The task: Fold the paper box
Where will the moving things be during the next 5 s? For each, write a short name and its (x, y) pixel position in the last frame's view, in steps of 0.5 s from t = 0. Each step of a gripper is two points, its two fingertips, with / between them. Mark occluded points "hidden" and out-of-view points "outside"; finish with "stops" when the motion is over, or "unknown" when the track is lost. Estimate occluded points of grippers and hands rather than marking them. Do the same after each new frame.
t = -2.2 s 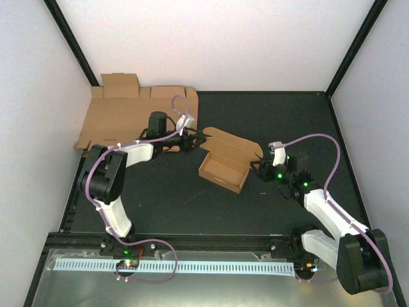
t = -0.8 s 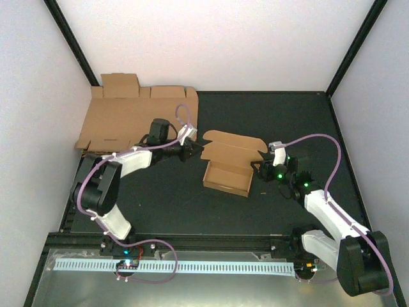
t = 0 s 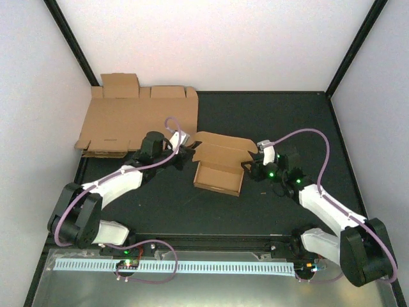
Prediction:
robot's left gripper: (194, 152)/(194, 152) (193, 158)/(193, 158) (194, 165)/(194, 165) stops
robot's right gripper: (241, 164)/(249, 161) (238, 162)/(242, 160) (238, 160)/(242, 159) (237, 161)/(246, 159) (242, 161)/(259, 158) (243, 165)/(265, 159) (245, 164)/(265, 159) (244, 163)/(261, 159) (245, 156)/(259, 153) (244, 157)/(252, 155) (245, 160)/(247, 159)

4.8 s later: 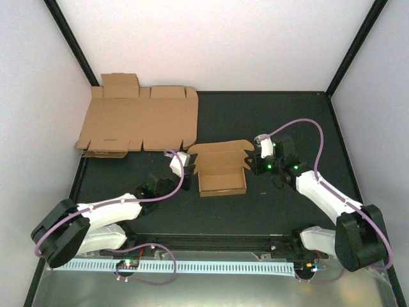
small brown cardboard box: (221, 167) (220, 168) (222, 169) (222, 169) (222, 170) (222, 170) (224, 170) (226, 172) stops
robot's left gripper: (194, 166)/(194, 166) (200, 166)/(200, 166) (203, 167)/(203, 167) (204, 168)/(204, 168) (203, 169)/(203, 169) (203, 170)/(203, 170) (203, 172)/(203, 172) (204, 174)/(204, 174) stops
robot's right gripper: (245, 160)/(249, 159) (245, 160)/(246, 160) (245, 164)/(246, 164) (246, 164)/(247, 164) (244, 163)/(244, 163) (243, 161)/(244, 161) (246, 166)/(247, 166) (242, 167)/(248, 167) (240, 170)/(256, 169) (234, 166)/(254, 161) (235, 178)/(257, 172)

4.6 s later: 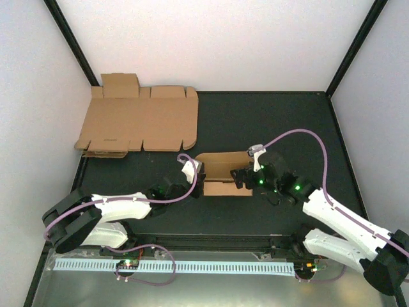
small brown cardboard box: (228, 173) (228, 173) (228, 173) (228, 173) (229, 174) (228, 176) (227, 178) (226, 177) (226, 178) (225, 180) (223, 182)
robot's left gripper: (205, 176)/(205, 176) (205, 176)/(205, 176) (205, 175)/(205, 175) (206, 175)/(206, 175) (206, 175)/(206, 175) (205, 175)/(207, 176) (199, 171)/(209, 177) (205, 183)/(209, 187) (214, 199)/(215, 200) stops
robot's right gripper: (232, 172)/(253, 166) (232, 169)/(254, 162) (215, 160)/(230, 146) (215, 161)/(223, 142) (223, 163)/(224, 154) (225, 159)/(225, 158) (225, 158)/(225, 158) (224, 157)/(224, 157) (224, 157)/(224, 156) (221, 163)/(221, 163) (218, 172)/(218, 171)

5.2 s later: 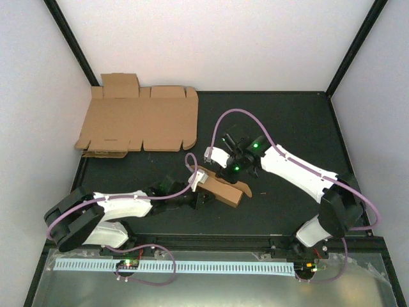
robot's left gripper: (212, 196)/(214, 197) (209, 190)/(211, 192) (204, 185)/(207, 186) (191, 177)/(195, 178) (182, 164)/(188, 167) (184, 165)/(194, 170) (190, 171)/(198, 175) (194, 179)/(201, 181) (198, 176)/(204, 177) (200, 174)/(206, 176) (194, 165)/(202, 170)
robot's right gripper: (217, 177)/(218, 176) (217, 184)/(219, 179) (219, 186)/(223, 177) (217, 188)/(228, 169) (223, 177)/(240, 159) (225, 178)/(244, 164) (225, 181)/(245, 169) (219, 179)/(235, 166) (216, 190)/(231, 177) (219, 193)/(230, 182) (221, 191)/(230, 182)

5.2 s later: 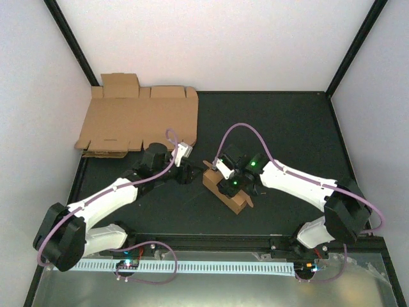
small brown cardboard box: (227, 189) (226, 193) (226, 196) (225, 198) (225, 198) (226, 198) (226, 197) (226, 196) stops
robot's left gripper: (194, 164)/(202, 170) (192, 168)/(200, 180) (195, 171)/(200, 183) (196, 171)/(201, 182) (199, 169)/(203, 180) (203, 170)/(205, 178) (204, 176)/(205, 179) (206, 175)/(206, 175) stops
robot's right gripper: (221, 192)/(230, 182) (219, 201)/(228, 190) (219, 203)/(226, 191) (218, 204)/(227, 190) (220, 202)/(227, 191) (220, 202)/(226, 192) (221, 201)/(227, 191) (221, 200)/(227, 191) (221, 200)/(227, 190) (220, 199)/(227, 189) (221, 196)/(231, 182)

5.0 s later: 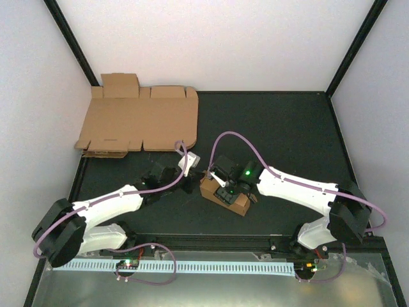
small brown cardboard box: (226, 193) (224, 199) (222, 199) (222, 199) (221, 199) (220, 194) (218, 186) (216, 178) stops
robot's left gripper: (204, 176)/(204, 176) (201, 180)/(201, 180) (199, 180)/(199, 180) (199, 181)/(199, 181) (199, 181)/(199, 181) (196, 182)/(196, 182) (191, 177)/(191, 177) (188, 169)/(188, 169) stops
robot's right gripper: (221, 196)/(231, 182) (222, 197)/(238, 178) (222, 191)/(241, 172) (235, 195)/(255, 185) (240, 205)/(255, 201) (234, 207)/(244, 207) (230, 194)/(240, 195) (225, 183)/(236, 183) stops

